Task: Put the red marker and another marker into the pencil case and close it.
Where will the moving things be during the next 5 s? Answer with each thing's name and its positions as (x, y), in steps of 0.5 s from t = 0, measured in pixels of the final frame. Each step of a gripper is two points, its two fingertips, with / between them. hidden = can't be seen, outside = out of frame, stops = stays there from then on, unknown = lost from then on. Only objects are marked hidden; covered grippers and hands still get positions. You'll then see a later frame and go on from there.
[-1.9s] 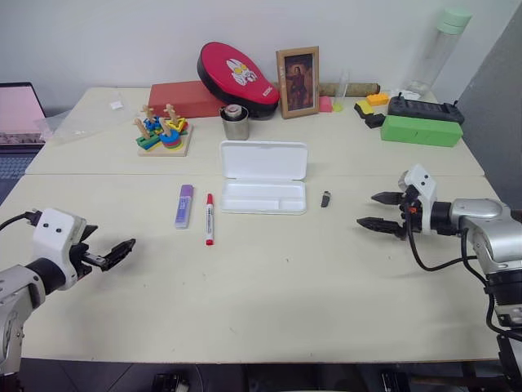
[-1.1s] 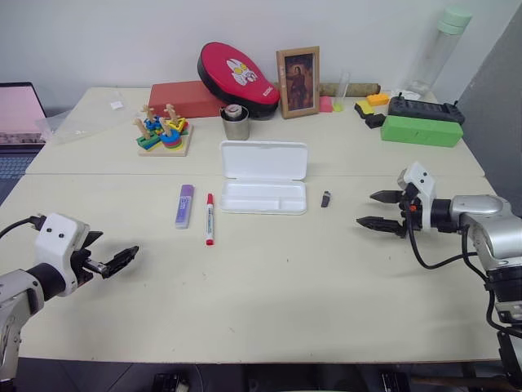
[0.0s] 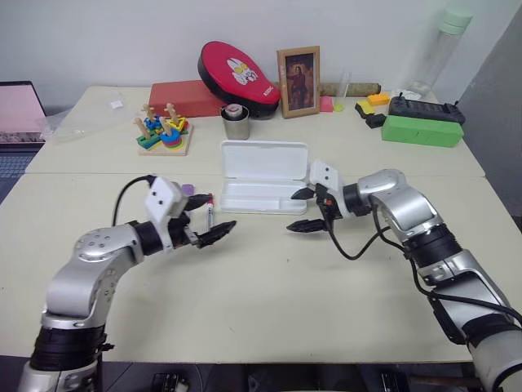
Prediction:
white plastic pencil case: (264, 177) (260, 178) (262, 178) (267, 187) (263, 212) (260, 222) (263, 222) stops
left gripper: (212, 196)/(237, 221) (232, 190)/(255, 215) (235, 185)/(259, 211) (217, 197)/(243, 222) (198, 218)/(225, 244) (194, 218)/(221, 243) (170, 224)/(203, 235) (176, 220)/(209, 225) (186, 215)/(219, 221) (181, 215)/(213, 221) (182, 214)/(215, 220)
right gripper: (290, 197)/(286, 228) (285, 204)/(282, 226) (283, 208)/(281, 219) (288, 219)/(287, 226) (291, 244)/(291, 251) (287, 253)/(288, 263) (282, 223)/(284, 257) (284, 206)/(281, 243) (289, 199)/(284, 235) (292, 196)/(286, 233) (293, 196)/(286, 232)

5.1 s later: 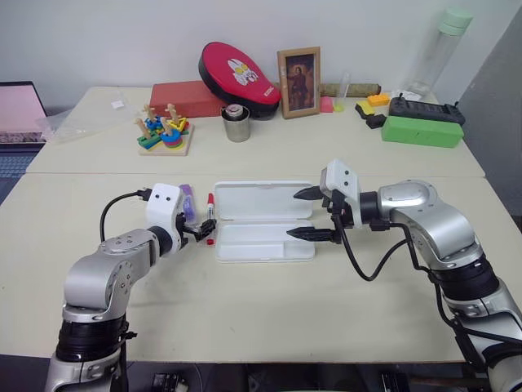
red and white marker: (210, 219) (210, 219) (208, 219) (206, 218) (205, 217) (204, 216) (197, 187) (223, 108) (263, 222) (263, 223) (263, 237)
left gripper: (183, 214)/(215, 220) (186, 212)/(219, 218) (184, 218)/(215, 223) (184, 225)/(213, 230) (185, 230)/(210, 234) (191, 230)/(204, 232) (187, 202)/(199, 203) (206, 125)/(216, 133) (239, 217)/(241, 229) (245, 217)/(246, 227) (251, 212)/(254, 235)
right gripper: (293, 196)/(286, 232) (293, 197)/(285, 233) (293, 198)/(286, 234) (293, 199)/(288, 234) (291, 198)/(288, 236) (290, 198)/(287, 237) (292, 188)/(288, 228) (331, 145)/(325, 184) (353, 171)/(343, 210) (342, 194)/(332, 231) (338, 196)/(329, 233)

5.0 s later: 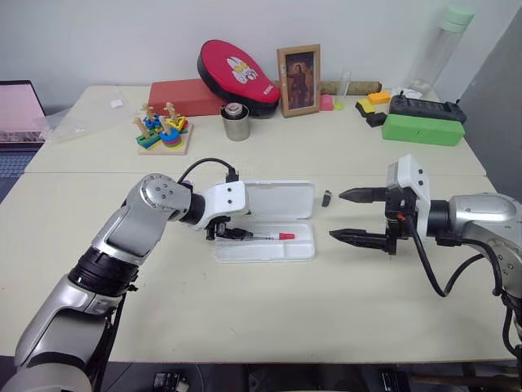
purple highlighter marker: hidden (187, 201) (187, 201) (187, 201) (188, 201) (140, 154) (185, 169) (255, 230) (251, 245) (255, 248) (254, 251)
left gripper: (251, 212)/(254, 235) (224, 205)/(238, 223) (190, 204)/(217, 214) (164, 204)/(200, 206) (179, 212)/(199, 212) (137, 173)/(153, 169) (173, 177)/(184, 182) (237, 219)/(237, 237) (235, 234)/(234, 251) (238, 237)/(238, 254) (243, 234)/(241, 261)
right gripper: (338, 196)/(329, 233) (328, 176)/(319, 215) (317, 152)/(307, 192) (307, 132)/(298, 174) (308, 134)/(299, 177) (308, 137)/(302, 180) (323, 160)/(316, 204) (338, 190)/(330, 234) (336, 193)/(328, 236) stops

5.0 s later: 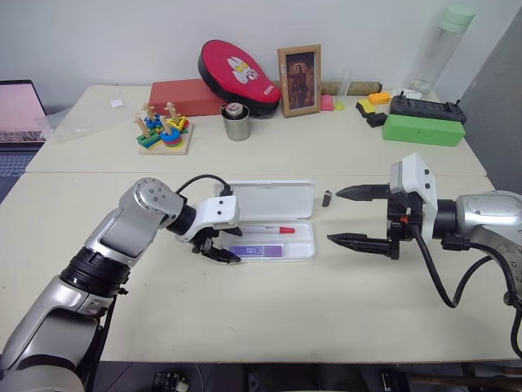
small black and gray eraser: (326, 199) (326, 199) (326, 199) (325, 198) (319, 207) (310, 225) (302, 247) stops
left gripper: (243, 234)/(241, 261) (289, 183)/(302, 220) (283, 162)/(307, 192) (285, 163)/(308, 193) (278, 177)/(297, 210) (267, 200)/(277, 239) (263, 207)/(271, 248) (263, 207)/(272, 247) (264, 203)/(277, 243) (219, 168)/(248, 196) (189, 171)/(223, 191)
right gripper: (335, 194)/(327, 237) (344, 188)/(324, 213) (338, 189)/(312, 203) (330, 193)/(318, 198) (322, 204)/(316, 208) (312, 222)/(310, 228) (304, 243)/(303, 249) (300, 239)/(299, 252) (301, 226)/(299, 261) (285, 165)/(282, 187) (276, 168)/(276, 171)

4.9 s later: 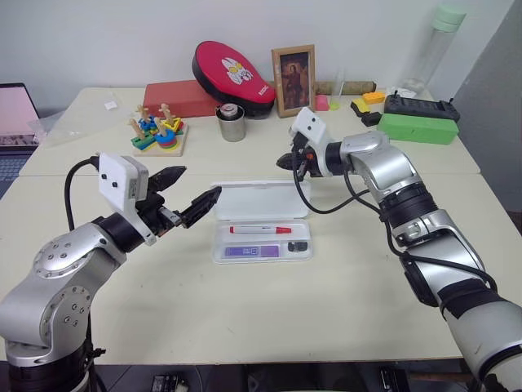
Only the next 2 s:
white plastic pencil case: (264, 221) (260, 231) (261, 239) stops
left gripper: (187, 167)/(221, 187) (199, 183)/(231, 207) (210, 201)/(237, 229) (204, 196)/(231, 222) (179, 180)/(210, 199)
right gripper: (277, 162)/(277, 165) (272, 192)/(272, 195) (273, 228)/(273, 232) (280, 223)/(279, 233) (294, 193)/(290, 212)

